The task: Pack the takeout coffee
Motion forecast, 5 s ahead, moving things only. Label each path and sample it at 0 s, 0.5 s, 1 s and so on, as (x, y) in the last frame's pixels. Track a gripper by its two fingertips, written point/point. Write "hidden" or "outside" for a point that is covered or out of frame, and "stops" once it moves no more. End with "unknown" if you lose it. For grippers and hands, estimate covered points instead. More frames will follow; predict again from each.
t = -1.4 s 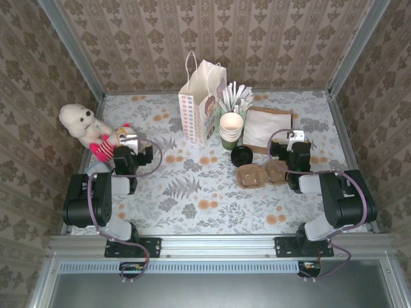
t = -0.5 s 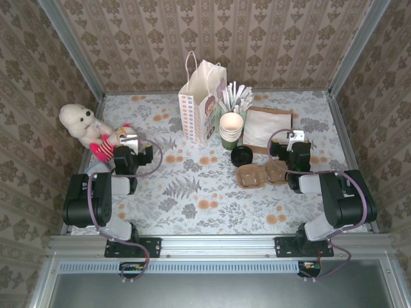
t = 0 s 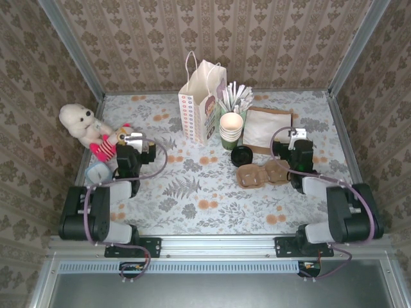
robot's left gripper: (126, 142)/(149, 143) (123, 140)/(145, 129) (136, 148)/(156, 137) (138, 144)/(160, 135) (144, 142)/(165, 135) stops
robot's right gripper: (277, 140)/(300, 141) (271, 123)/(289, 132) (240, 121)/(255, 128) (236, 121)/(243, 122) (240, 121)/(248, 122) (240, 122)/(245, 122) (241, 120)/(243, 120) (240, 120)/(241, 120) (240, 119)/(243, 119) (241, 122)/(246, 122) (242, 121)/(242, 121)

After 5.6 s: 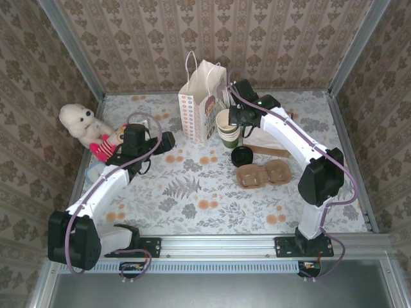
green paper cup: (227, 123) (221, 130) (215, 137) (200, 156) (196, 164) stops
black cup lid: (241, 155) (241, 155) (241, 155) hidden hidden (241, 155) (241, 155) (241, 155) (238, 146) (233, 134) (218, 112)
robot's left gripper: (149, 143)/(170, 137) (154, 138)/(174, 134) (153, 136)/(172, 130) (150, 151)/(168, 142) (152, 172)/(171, 161) (154, 171)/(173, 160) (158, 161)/(175, 151) (160, 159)/(177, 149) (160, 159)/(177, 149) (160, 148)/(178, 141) (180, 116)/(198, 116)
robot's right gripper: (238, 118)/(239, 118) (239, 113)/(240, 113) (240, 107)/(240, 107) (213, 152)/(214, 152) (206, 158)/(207, 158) (203, 160)/(214, 158) (255, 150)/(269, 153) (249, 153)/(258, 154) (249, 153)/(252, 153) (256, 149)/(257, 149) (231, 112)/(233, 112)

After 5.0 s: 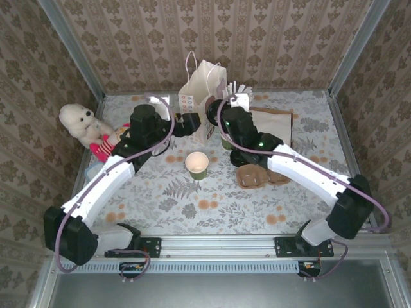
black cup lid: (218, 112) (205, 107) (203, 108) (206, 114) (206, 116) (205, 116) (204, 115) (197, 121) (188, 135) (186, 142) (187, 147)
robot's left gripper: (181, 115)/(199, 116) (191, 106)/(204, 107) (195, 107)/(199, 108) (198, 109)/(200, 110) (201, 109)/(202, 111) (200, 110)/(201, 111) (197, 109)/(201, 113) (169, 108)/(183, 125) (144, 100)/(162, 100) (154, 119)/(170, 127) (169, 136)/(178, 144)
robot's right gripper: (230, 112)/(232, 112) (216, 103)/(218, 103) (210, 105)/(219, 104) (218, 108)/(239, 97) (209, 117)/(220, 107) (207, 116)/(210, 112) (206, 116)/(209, 112) (199, 116)/(201, 110) (188, 136)/(185, 132) (185, 141)/(182, 139) (185, 149)/(182, 148)

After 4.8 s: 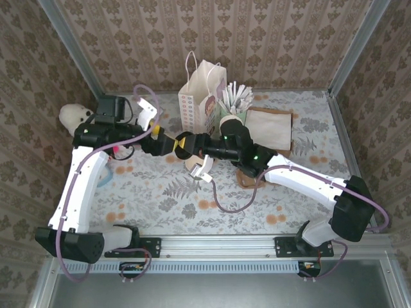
black cup lid: (186, 146) (188, 151) (188, 149) (187, 148) (187, 147) (182, 146) (179, 145) (183, 151) (189, 155) (195, 156) (196, 158)
robot's left gripper: (164, 131)/(176, 142) (172, 138)/(179, 143) (176, 142)/(181, 146) (179, 143)/(182, 146) (180, 143)/(181, 143) (173, 135)/(173, 135) (170, 143)/(170, 143) (173, 150)/(173, 150) (180, 153)/(180, 153) (186, 155)/(186, 155) (188, 156)/(188, 156)
robot's right gripper: (183, 145)/(180, 144) (186, 151)/(184, 150) (186, 150)/(184, 149) (184, 149)/(181, 148) (184, 147)/(181, 146) (188, 161)/(184, 134) (202, 147)/(226, 139) (212, 152)/(234, 155) (214, 156)/(232, 163) (210, 160)/(227, 167) (210, 161)/(226, 168)

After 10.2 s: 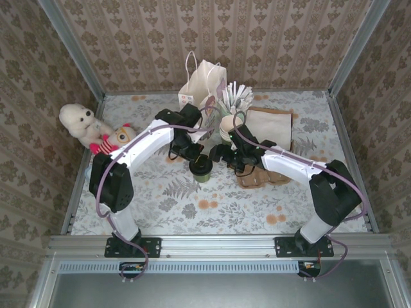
green paper cup: (201, 169) (201, 170) (201, 170) (202, 170) (202, 170) (202, 170) (201, 169) (199, 167) (196, 165) stops
robot's right gripper: (212, 158)/(227, 166) (211, 159)/(226, 167) (210, 158)/(225, 167) (208, 159)/(222, 168) (209, 159)/(223, 168) (213, 161)/(226, 170) (210, 159)/(223, 168) (208, 159)/(224, 163) (198, 172)/(215, 169) (197, 167)/(214, 163) (197, 168)/(213, 165)

